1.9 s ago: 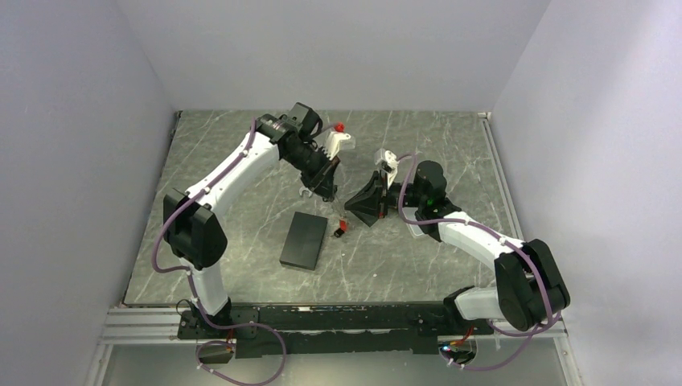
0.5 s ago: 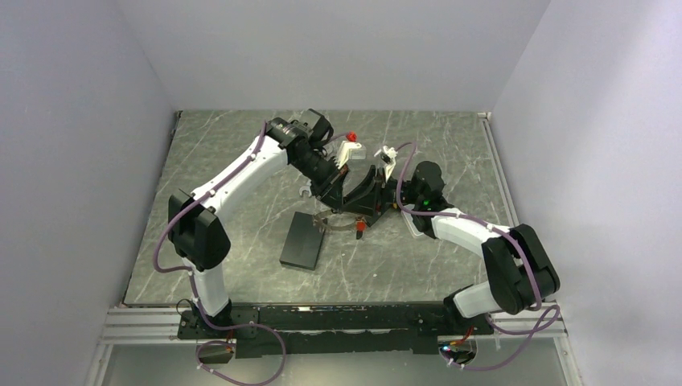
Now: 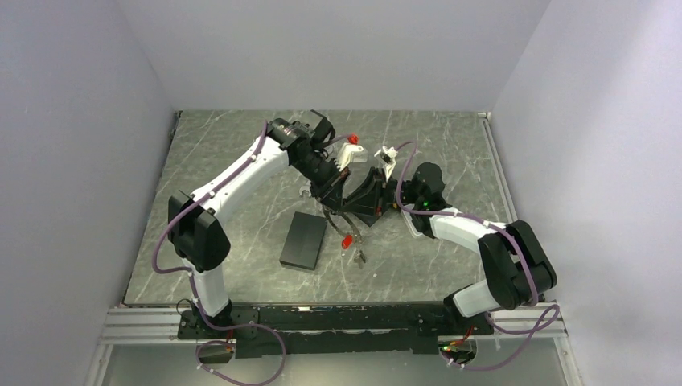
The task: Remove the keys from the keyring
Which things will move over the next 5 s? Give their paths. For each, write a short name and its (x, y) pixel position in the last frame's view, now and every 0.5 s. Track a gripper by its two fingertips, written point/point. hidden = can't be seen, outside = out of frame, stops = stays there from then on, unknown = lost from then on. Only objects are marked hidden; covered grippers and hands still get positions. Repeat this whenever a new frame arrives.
large metal keyring: (341, 222) (332, 216) (323, 211) (315, 205) (318, 196) (317, 196) (318, 214) (330, 222) stops
key with black tag: (361, 257) (351, 245) (341, 232) (332, 225) (333, 222) (335, 218) (342, 235) (355, 243) (337, 238) (341, 248) (345, 244)
key with red tag: (346, 242) (344, 233) (342, 225) (336, 216) (330, 211) (338, 205) (341, 222) (349, 228) (341, 233) stops
robot's left gripper: (341, 212)/(341, 212) (336, 208)/(336, 208) (319, 196)/(319, 196) (313, 196)/(313, 196) (315, 193)/(315, 193) (319, 193)/(319, 193) (325, 207)/(325, 207) (328, 212)/(328, 212) stops

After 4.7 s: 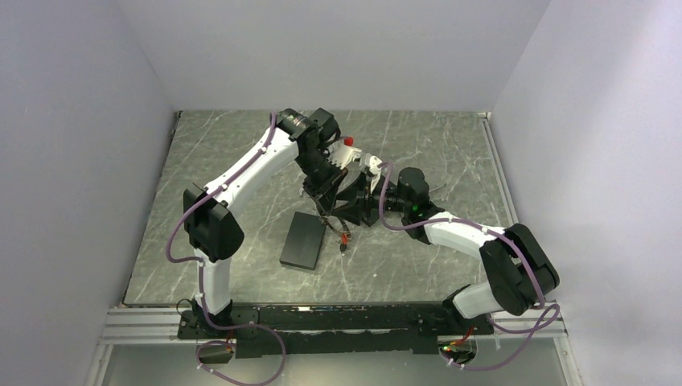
large metal keyring: (334, 219) (328, 217) (323, 216) (328, 214) (318, 212) (324, 215) (327, 216) (330, 216) (333, 218) (335, 219) (340, 218)
key with black tag: (343, 247) (348, 241) (350, 236) (336, 235) (337, 224) (345, 215) (340, 212) (334, 209) (334, 210) (333, 216) (333, 238)
key with red tag: (344, 239) (345, 234) (345, 229) (338, 229) (342, 217) (342, 206) (338, 201) (333, 196) (332, 196) (333, 198) (337, 202)
robot's left gripper: (330, 214)/(330, 214) (328, 212)/(328, 212) (319, 203)/(319, 203) (320, 203)/(320, 203) (324, 204)/(324, 204) (328, 203)/(328, 203) (332, 206)/(332, 206) (330, 204)/(330, 204) (327, 203)/(327, 203) (320, 206)/(320, 206) (303, 187)/(306, 190)
robot's right gripper: (330, 212)/(334, 197) (330, 209)/(332, 203) (330, 207)/(330, 207) (329, 211)/(330, 205) (330, 208)/(333, 198) (332, 202)/(336, 189) (330, 199)/(334, 188) (330, 201)/(332, 193) (331, 197)/(331, 197) (332, 200)/(332, 200) (339, 199)/(339, 198)

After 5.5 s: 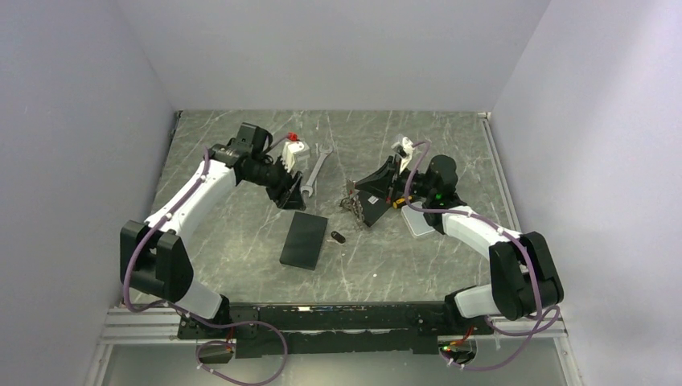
large metal keyring: (354, 203) (351, 215) (347, 220) (336, 219) (260, 169) hidden (232, 188) stops
key with red tag: hidden hidden hidden (323, 236) (246, 185) hidden hidden (240, 192) (240, 192) hidden hidden
robot's left gripper: (298, 195)/(305, 207) (318, 164)/(320, 189) (347, 203)/(341, 220) (333, 210)/(333, 210) (265, 163)/(265, 163) (202, 168)/(202, 168) (226, 174)/(226, 174) (252, 176)/(276, 186) (303, 172)/(311, 194) (340, 216)/(335, 232) (346, 237)/(340, 249)
robot's right gripper: (354, 185)/(354, 185) (354, 192)/(354, 192) (346, 206)/(346, 206) (347, 210)/(345, 196) (351, 203)/(353, 180) (351, 204)/(353, 181) (352, 203)/(354, 180) (353, 201)/(356, 179) (371, 177)/(379, 159) (400, 155)/(416, 143) (399, 157)/(416, 144)

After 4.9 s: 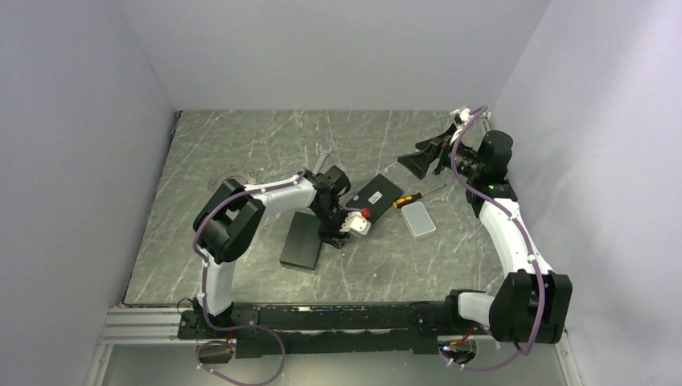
key with black tag: (338, 237) (340, 241) (341, 241) (317, 209) (268, 230) (261, 244) (263, 245) (263, 244) (264, 238) (280, 212) (293, 193)
robot's left gripper: (346, 237)/(340, 249) (349, 244)/(345, 249) (347, 246)/(345, 248) (324, 203)/(323, 206) (269, 226)/(269, 229) (263, 240)/(263, 247) (264, 220)/(268, 239) (258, 239)/(260, 252) (264, 231)/(264, 232) (282, 179)/(282, 179) (289, 181)/(291, 187)

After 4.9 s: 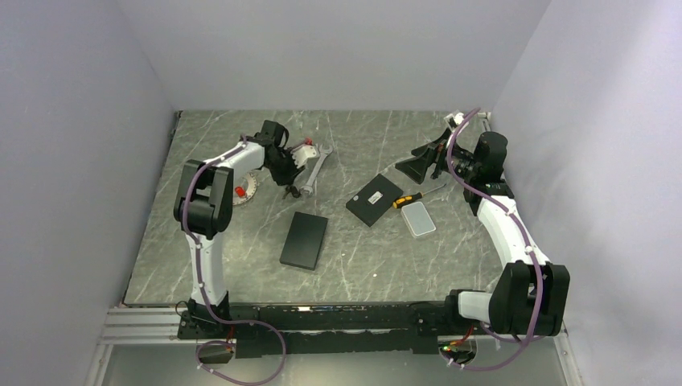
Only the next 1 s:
robot's left gripper: (290, 180)/(291, 184) (249, 139)/(267, 155) (219, 157)/(240, 160)
robot's right gripper: (397, 164)/(412, 151) (397, 163)/(413, 151) (410, 165)/(430, 156)

